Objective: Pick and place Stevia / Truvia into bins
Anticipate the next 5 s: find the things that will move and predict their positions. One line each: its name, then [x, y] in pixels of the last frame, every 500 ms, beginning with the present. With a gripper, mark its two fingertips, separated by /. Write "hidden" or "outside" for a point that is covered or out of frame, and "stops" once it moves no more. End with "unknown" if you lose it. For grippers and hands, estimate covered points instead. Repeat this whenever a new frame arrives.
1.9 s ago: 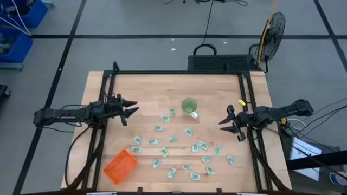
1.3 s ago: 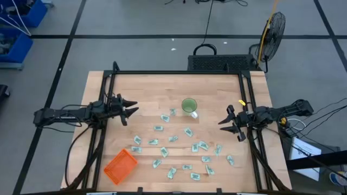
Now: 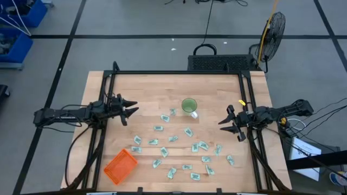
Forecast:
robot's left gripper: [138, 103]/[139, 108] [138, 103]/[139, 108] [138, 103]/[139, 108] [138, 103]/[139, 108] [138, 103]/[139, 108] [138, 103]/[139, 108] [138, 103]/[139, 108] [138, 103]/[139, 108] [138, 103]/[139, 107] [138, 103]/[139, 107] [139, 96]/[141, 101]

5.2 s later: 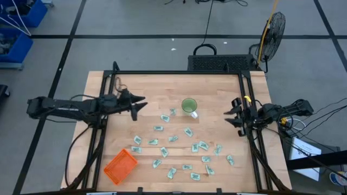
green sweetener packet: [165, 118] [165, 118] [165, 118] [165, 118] [165, 118] [160, 119] [144, 129] hidden hidden [125, 159] [125, 159]
robot's left gripper: [147, 98]/[149, 103] [150, 94]/[153, 98] [158, 95]/[161, 100] [160, 109]/[162, 114] [160, 113]/[163, 117] [160, 117]/[161, 117] [135, 134]/[135, 134] [120, 157]/[120, 157] [122, 153]/[124, 156] [127, 153]/[129, 155] [135, 141]/[136, 145]
robot's right gripper: [223, 118]/[222, 113] [222, 111]/[222, 106] [208, 116]/[208, 111] [203, 120]/[203, 116] [202, 120]/[202, 115] [202, 119]/[202, 114] [202, 119]/[202, 115] [202, 119]/[202, 114] [201, 117]/[201, 113] stops

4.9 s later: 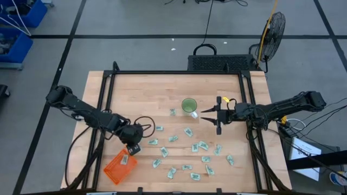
robot's left gripper: [134, 144]/[135, 147] [134, 144]/[136, 147] [134, 146]/[135, 149] [132, 146]/[133, 149] [134, 147]/[135, 147] [141, 148]/[142, 149] [139, 149]/[140, 154] [143, 139]/[144, 142] [145, 140]/[145, 140] [134, 154]/[134, 155] [123, 162]/[124, 163]

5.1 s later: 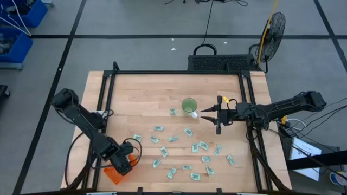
robot's left gripper: [123, 162]/[123, 163] [128, 163]/[129, 164] [134, 151]/[136, 153] [138, 139]/[139, 141] [136, 136]/[137, 138] [136, 137]/[136, 137] [141, 137]/[141, 137] [132, 135]/[134, 138] [132, 137]/[132, 138] [130, 139]/[130, 139] [119, 163]/[119, 164]
robot's right gripper: [201, 116]/[201, 111] [200, 109]/[201, 104] [193, 117]/[192, 113] [190, 118]/[189, 114] stops

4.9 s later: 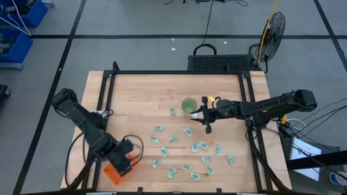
robot's left gripper: [122, 162]/[122, 162] [120, 163]/[121, 164] [126, 158]/[127, 160] [142, 124]/[143, 126] [165, 112]/[166, 115] [166, 108]/[167, 110] [174, 113]/[174, 115] [173, 113]/[174, 114] [162, 123]/[162, 123] [131, 160]/[131, 160] [125, 166]/[126, 167]
robot's right gripper: [190, 118]/[190, 114] [190, 118]/[189, 113] [190, 120]/[189, 116] [183, 124]/[183, 120] [190, 124]/[189, 119] [190, 123]/[190, 119] [189, 118]/[189, 114] [189, 119]/[189, 114] [189, 119]/[189, 114] [189, 119]/[189, 114] [188, 116]/[188, 112]

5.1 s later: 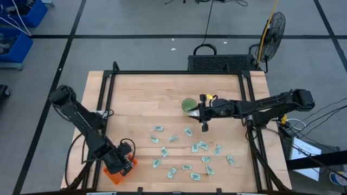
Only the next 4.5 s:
green sweetener packet: [155, 140] [155, 140] [155, 140] [155, 140] [153, 140] hidden hidden hidden hidden [121, 164]
robot's left gripper: [126, 165]/[127, 167] [137, 156]/[137, 156] [151, 132]/[151, 134] [151, 133]/[152, 139] [150, 137]/[150, 137] [132, 152]/[132, 152] [117, 164]/[117, 164] [118, 159]/[121, 160] [140, 132]/[142, 134] [152, 121]/[153, 123]

